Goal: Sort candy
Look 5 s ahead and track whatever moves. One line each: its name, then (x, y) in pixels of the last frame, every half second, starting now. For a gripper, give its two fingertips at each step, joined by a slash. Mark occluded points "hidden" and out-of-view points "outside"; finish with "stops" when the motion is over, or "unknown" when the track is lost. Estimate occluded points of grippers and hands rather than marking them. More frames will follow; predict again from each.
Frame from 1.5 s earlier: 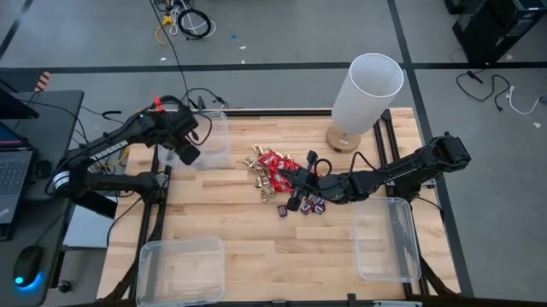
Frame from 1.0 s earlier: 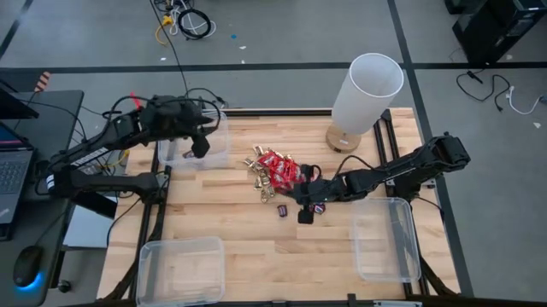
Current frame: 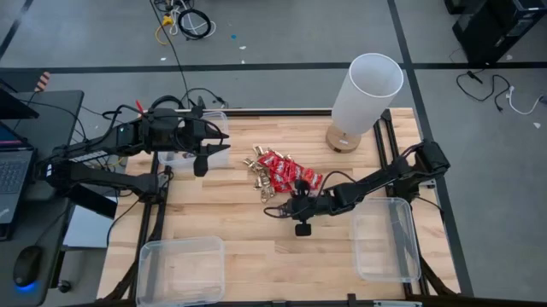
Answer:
brown wrapped candy: (282, 211) (282, 211) (282, 211) (282, 210) (280, 207) (269, 208) (266, 202) (265, 199) (264, 196) stops
robot's left gripper: (229, 137)/(230, 146) (229, 138)/(230, 147) (229, 138)/(230, 146) (229, 138)/(230, 147) (234, 154)/(235, 162) (246, 173)/(244, 181) (255, 185)/(252, 193) (261, 186)/(258, 194) (260, 191)/(256, 198) (259, 190)/(257, 195) (258, 192)/(258, 192)
robot's right gripper: (284, 211)/(284, 207) (285, 216)/(284, 209) (286, 218)/(286, 210) (285, 215)/(285, 213) (283, 211)/(283, 211) (271, 215)/(271, 215) (267, 205)/(267, 205) (266, 200)/(266, 200) (266, 197)/(266, 197) stops

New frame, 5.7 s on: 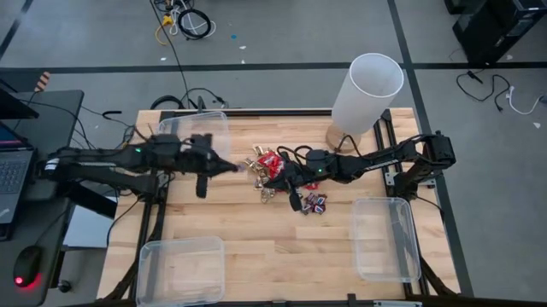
brown wrapped candy: (240, 168) (207, 131) (189, 128) (189, 132) (194, 137) (198, 142) (200, 144) (198, 142) hidden hidden hidden
robot's left gripper: (235, 166)/(235, 166) (202, 134)/(202, 134) (184, 130)/(184, 130) (192, 134)/(192, 134) (199, 140)/(199, 140) (198, 142)/(198, 142) (198, 144)/(198, 144) (197, 142)/(197, 142) (195, 151)/(195, 151) stops

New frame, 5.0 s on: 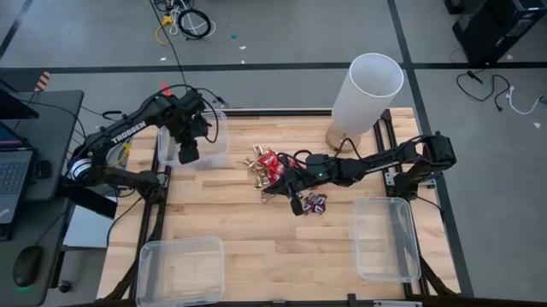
brown wrapped candy: (306, 208) (306, 208) (306, 208) hidden hidden hidden hidden hidden hidden (289, 186) (278, 179)
robot's left gripper: (195, 149)/(196, 151) (195, 138)/(196, 140) (225, 123)/(225, 125) (237, 136)/(237, 140) (252, 154)/(251, 157) (252, 161)/(252, 164) (252, 162)/(251, 165) (252, 162)/(251, 165) (252, 162)/(252, 165) (261, 178)/(260, 181) (266, 183)/(265, 186)
robot's right gripper: (264, 192)/(264, 192) (264, 191)/(264, 191) (276, 179)/(276, 179) (292, 188)/(292, 188) (299, 191)/(299, 189) (298, 196)/(298, 191) (298, 199)/(299, 192) (298, 198)/(299, 194) (299, 196)/(299, 196) (292, 186)/(292, 186) (281, 178)/(281, 178)

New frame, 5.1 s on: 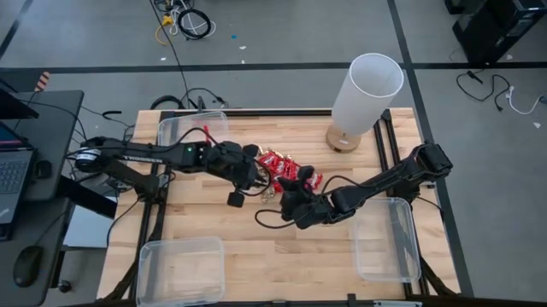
brown wrapped candy: (276, 178) (274, 177) (272, 176) (270, 174) (262, 165) (244, 145) (220, 127) hidden (204, 129) (201, 137) (199, 145)
robot's left gripper: (266, 182)/(265, 185) (266, 175)/(265, 181) (266, 172)/(265, 180) (266, 174)/(265, 178) (265, 170)/(265, 170) (238, 150)/(238, 150) (213, 127)/(213, 127) (201, 125)/(201, 125) (201, 127)/(201, 127) (201, 126)/(201, 126) (195, 138)/(195, 138)
robot's right gripper: (279, 179)/(279, 179) (277, 179)/(277, 179) (273, 177)/(273, 177) (272, 176)/(272, 176) (275, 172)/(275, 172) (280, 169)/(280, 169) stops

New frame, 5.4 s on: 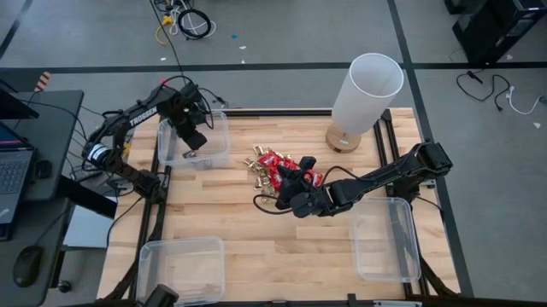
robot's left gripper: (195, 146)/(195, 146) (195, 145)/(196, 145) (196, 138)/(198, 139) (212, 122)/(214, 124) (233, 135)/(233, 139) (239, 152)/(239, 156) (242, 154)/(242, 158) stops
robot's right gripper: (278, 167)/(278, 167) (278, 167)/(278, 167) (278, 167)/(278, 167) (283, 171)/(283, 171) (301, 202)/(301, 201) (308, 215)/(307, 210) (306, 215)/(305, 209) (306, 215)/(305, 209) (306, 214)/(306, 209) (304, 216)/(304, 210) (304, 210)/(304, 209)

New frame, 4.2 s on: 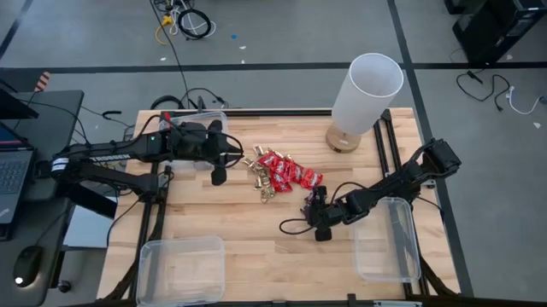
purple-brown wrapped candy: (306, 211) (304, 209) (303, 208) (293, 201) (278, 202) (274, 199) (273, 195) (272, 193) (270, 193) (262, 186) (234, 157)
robot's left gripper: (243, 152)/(244, 156) (244, 152)/(244, 156) (244, 152)/(244, 156) (246, 165)/(246, 169) (264, 190)/(262, 194) (273, 191)/(269, 200) (274, 189)/(270, 201) (275, 189)/(271, 201) (272, 194)/(271, 196) (264, 192)/(264, 193) (218, 150)/(218, 151)
robot's right gripper: (306, 216)/(305, 210) (304, 213)/(304, 209) (302, 208)/(302, 208) (293, 204)/(293, 204) (279, 204)/(279, 204) (276, 201)/(276, 201) (275, 196)/(275, 196) (274, 193)/(274, 193) (274, 193)/(274, 193) (287, 181)/(287, 177) (290, 179)/(291, 177)

